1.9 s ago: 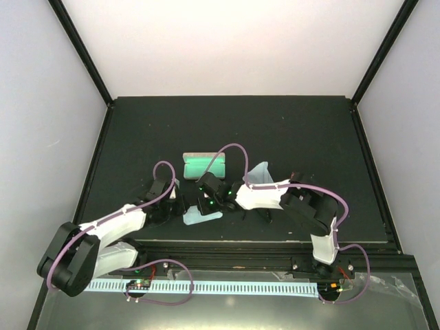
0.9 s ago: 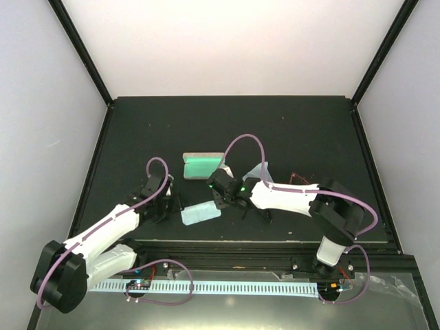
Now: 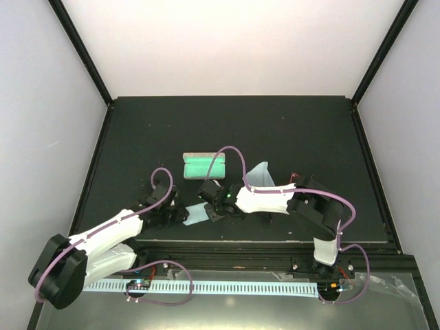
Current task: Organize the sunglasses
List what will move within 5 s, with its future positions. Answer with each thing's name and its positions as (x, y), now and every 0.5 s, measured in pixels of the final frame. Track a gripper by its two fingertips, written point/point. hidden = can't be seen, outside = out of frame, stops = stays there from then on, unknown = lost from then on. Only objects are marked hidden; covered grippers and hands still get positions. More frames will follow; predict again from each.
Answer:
folded light blue cloth: (201, 212) (201, 212) (201, 205) (201, 198) (201, 184) (202, 170) stops
left gripper: (188, 212)/(186, 220) (188, 214)/(186, 219) (189, 206)/(188, 210) (191, 197)/(190, 201) (194, 182)/(193, 186) (196, 167)/(195, 171) stops
right gripper: (208, 211)/(213, 221) (208, 214)/(212, 221) (209, 206)/(213, 213) (211, 199)/(213, 206) (209, 185)/(212, 192) (208, 171)/(209, 177) (210, 171)/(211, 177) (209, 172)/(211, 179) stops

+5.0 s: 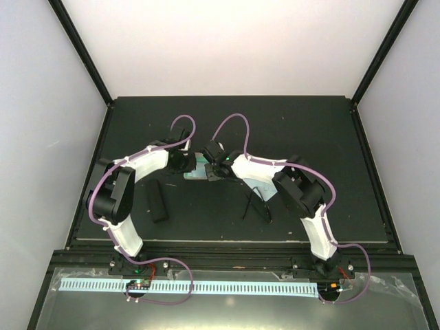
left gripper: (194, 167)/(192, 171) (192, 166)/(190, 171) (195, 169)/(194, 173) (195, 171)/(194, 175) (195, 171)/(193, 176) (197, 167)/(196, 173) (197, 170)/(195, 175) (196, 168)/(195, 174) (200, 166)/(196, 178) (205, 181)/(198, 191) (205, 181)/(198, 191)
right gripper: (208, 173)/(210, 181) (208, 174)/(210, 181) (207, 173)/(209, 180) (209, 173)/(210, 180) (213, 172)/(214, 179) (218, 170)/(220, 177) (222, 174)/(223, 182) (232, 178)/(234, 186) (256, 191)/(259, 197) (258, 207)/(264, 215) (255, 206)/(260, 213)

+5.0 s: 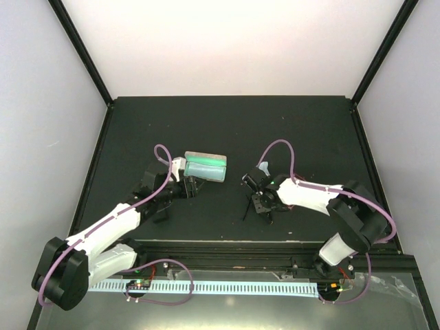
black sunglasses: (258, 206) (255, 204) (244, 193) (225, 175) (210, 160) (208, 161) (208, 161) (208, 161) (202, 161) (198, 161) (194, 160)
left gripper: (205, 181)/(198, 191) (204, 181)/(198, 191) (203, 177)/(197, 186) (202, 171)/(199, 178) (201, 166)/(201, 171) (202, 166)/(201, 171) (202, 166)/(201, 170) (200, 164)/(199, 168) (196, 165)/(196, 168) (194, 165)/(194, 168) (192, 164)/(191, 168)
right gripper: (255, 206)/(261, 213) (254, 206)/(258, 212) (244, 195)/(247, 201) (222, 173)/(224, 179) (204, 155)/(205, 160) (203, 156)/(204, 161) (203, 156)/(203, 161) (213, 157)/(213, 163) (227, 170)/(227, 173) (222, 181)/(224, 186) (217, 192)/(219, 198)

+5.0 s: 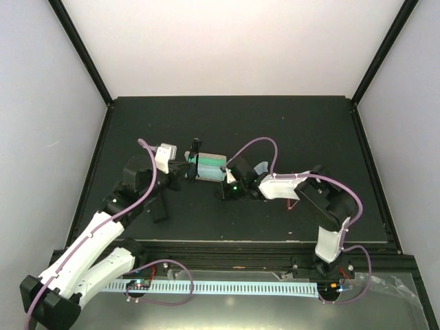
black sunglasses: (194, 160) (196, 165) (199, 165) (205, 163) (206, 164) (206, 166) (207, 167) stops
left gripper: (192, 164)/(191, 168) (196, 171)/(195, 175) (198, 171)/(197, 175) (203, 169)/(201, 173) (204, 171)/(201, 176) (205, 171)/(201, 177) (207, 171)/(203, 176) (209, 171)/(204, 178) (207, 172)/(203, 181) (203, 176)/(200, 188) (197, 179)/(196, 194)
right gripper: (217, 192)/(219, 198) (218, 178)/(220, 188) (219, 169)/(219, 178) (227, 170)/(228, 181) (228, 170)/(228, 181) (217, 164)/(217, 173) (214, 162)/(216, 171) (214, 163)/(216, 171) (215, 163)/(217, 172) (218, 165)/(219, 175) (218, 166)/(219, 176)

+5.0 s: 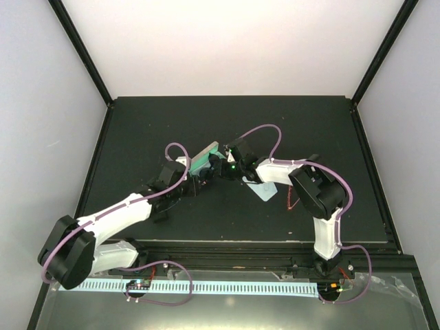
left gripper: (197, 179)/(196, 195) (193, 178)/(193, 192) (191, 176)/(191, 191) (194, 175)/(192, 189) (191, 163)/(192, 177) (189, 148)/(191, 160) (199, 153)/(197, 160) (205, 157)/(202, 163) (211, 163)/(209, 167) (212, 157)/(208, 166) (201, 178)/(209, 184)
right gripper: (218, 166)/(219, 176) (214, 168)/(216, 177) (209, 169)/(212, 177) (211, 168)/(214, 176) (222, 168)/(223, 177) (231, 171)/(230, 182) (226, 169)/(226, 179) (224, 167)/(224, 176) (224, 168)/(224, 177) (237, 164)/(235, 175) (248, 178)/(248, 188)

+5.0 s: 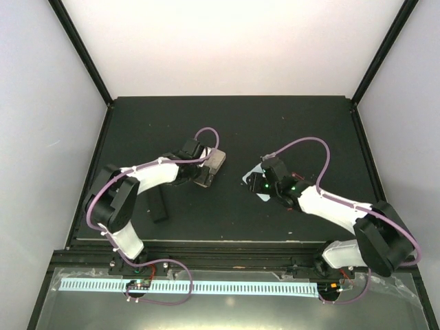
grey glasses case with green lining: (210, 168) (210, 168) (191, 154) (184, 148) stops
black glasses case: (157, 201) (157, 201) (157, 201) (157, 201) (157, 201) (157, 201) (156, 202) (181, 207) (210, 188) (206, 189) (203, 190)
left gripper: (200, 179)/(209, 185) (197, 183)/(206, 189) (182, 171)/(194, 173) (177, 165)/(193, 165) (180, 146)/(181, 161) (149, 153)/(153, 174) (144, 161)/(149, 180) (145, 162)/(150, 183) (180, 175)/(182, 186) (188, 178)/(189, 187) (194, 180)/(195, 188)
right gripper: (249, 179)/(249, 189) (250, 181)/(251, 193) (251, 182)/(252, 194) (250, 183)/(252, 196) (225, 192)/(227, 204) (156, 211)/(165, 224) (148, 219)/(158, 229) (179, 226)/(187, 231) (213, 204)/(221, 209) (209, 203)/(217, 210) (206, 202)/(214, 210)

